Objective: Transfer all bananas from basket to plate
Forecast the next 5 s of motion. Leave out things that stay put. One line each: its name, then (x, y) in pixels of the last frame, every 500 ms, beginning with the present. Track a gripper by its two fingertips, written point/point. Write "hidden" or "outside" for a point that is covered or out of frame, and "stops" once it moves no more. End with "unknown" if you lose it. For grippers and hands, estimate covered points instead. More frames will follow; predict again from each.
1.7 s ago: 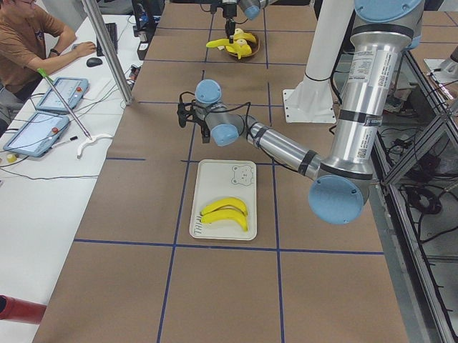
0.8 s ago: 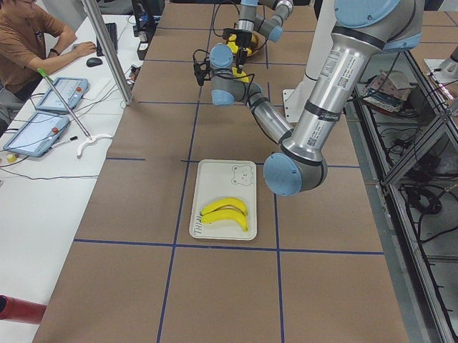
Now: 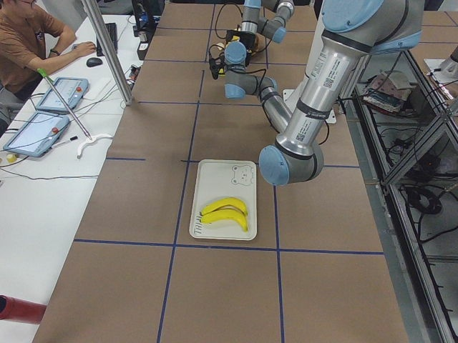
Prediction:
yellow banana: (238, 72) (238, 73) (238, 73) (231, 83) (224, 112) (218, 151) (219, 169) (221, 186) (222, 191) stops
robot's left gripper: (233, 82)/(229, 64) (234, 82)/(230, 67) (233, 79)/(231, 72) (229, 82)/(228, 76) (214, 110)/(212, 104) (214, 155)/(211, 149) (217, 181)/(214, 175) (217, 187)/(213, 172) (221, 163)/(215, 148) (219, 147)/(213, 132) (220, 141)/(213, 126)
robot's right gripper: (242, 76)/(240, 76) (242, 76)/(240, 76) (243, 75)/(240, 76) (244, 71)/(240, 74) (244, 67)/(240, 69) (239, 61)/(237, 61) (237, 60)/(235, 60) (234, 55)/(233, 54) (236, 45)/(236, 43) (240, 35)/(239, 31) (242, 34)/(240, 28)

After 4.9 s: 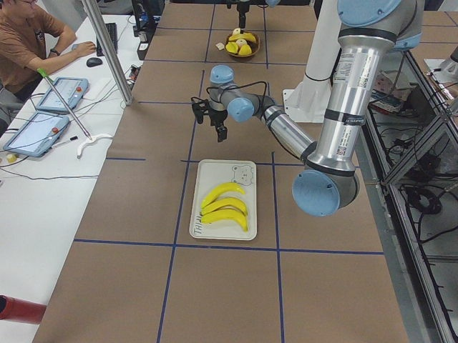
yellow banana: (243, 37) (243, 37) (243, 37) (243, 37) (243, 36) (236, 32) (227, 28) (222, 28) (226, 41) (229, 54) (234, 60)
robot's left gripper: (220, 142)/(213, 127) (220, 140)/(214, 125) (219, 139)/(213, 124) (220, 139)/(213, 124) (220, 139)/(213, 124) (220, 139)/(214, 124) (220, 138)/(214, 123) (219, 129)/(214, 114) (219, 115)/(213, 98) (220, 102)/(213, 84) (218, 86)/(210, 68)
robot's right gripper: (241, 34)/(240, 28) (247, 36)/(244, 28) (251, 40)/(248, 32) (251, 42)/(248, 33) (249, 41)/(247, 34) (244, 33)/(243, 29) (239, 22)/(237, 19) (226, 29)/(224, 28) (227, 39)/(225, 39) (235, 54)/(233, 55) (247, 66)/(245, 68)

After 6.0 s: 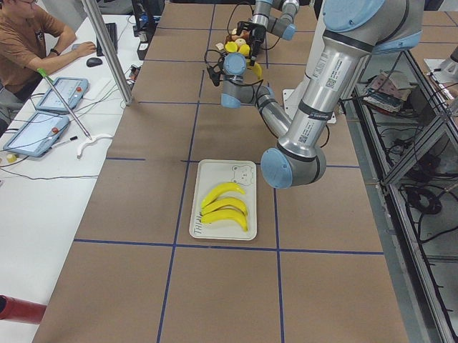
yellow banana: (245, 66) (246, 67) (246, 68) (244, 74) (231, 103) (220, 132) (220, 161) (220, 174) stops
robot's left gripper: (232, 79)/(225, 62) (238, 77)/(231, 60) (238, 71)/(235, 64) (238, 71)/(236, 65) (226, 94)/(224, 88) (216, 139)/(214, 133) (216, 169)/(214, 162) (216, 175)/(213, 161) (214, 172)/(212, 153) (197, 202)/(202, 183) (202, 237)/(208, 213)
robot's right gripper: (251, 66)/(249, 69) (250, 66)/(248, 69) (250, 66)/(248, 69) (251, 61)/(248, 67) (247, 55)/(245, 60) (236, 54)/(235, 52) (234, 53)/(232, 48) (230, 48)/(228, 43) (223, 37)/(220, 30) (214, 20)/(210, 13) (214, 6)/(210, 1)

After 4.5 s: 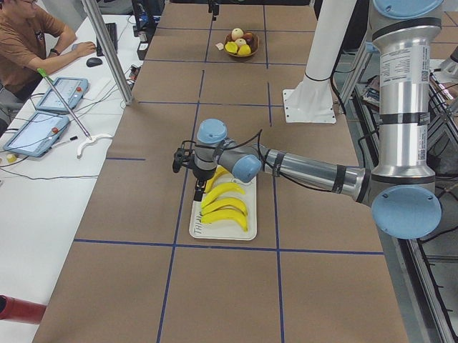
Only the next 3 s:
robot's left gripper: (197, 202)/(202, 182) (202, 237)/(208, 213) (220, 254)/(222, 227) stops
robot's right gripper: (214, 20)/(210, 13) (214, 6)/(210, 1) (219, 7)/(216, 2) (222, 5)/(221, 1) (227, 2)/outside stops

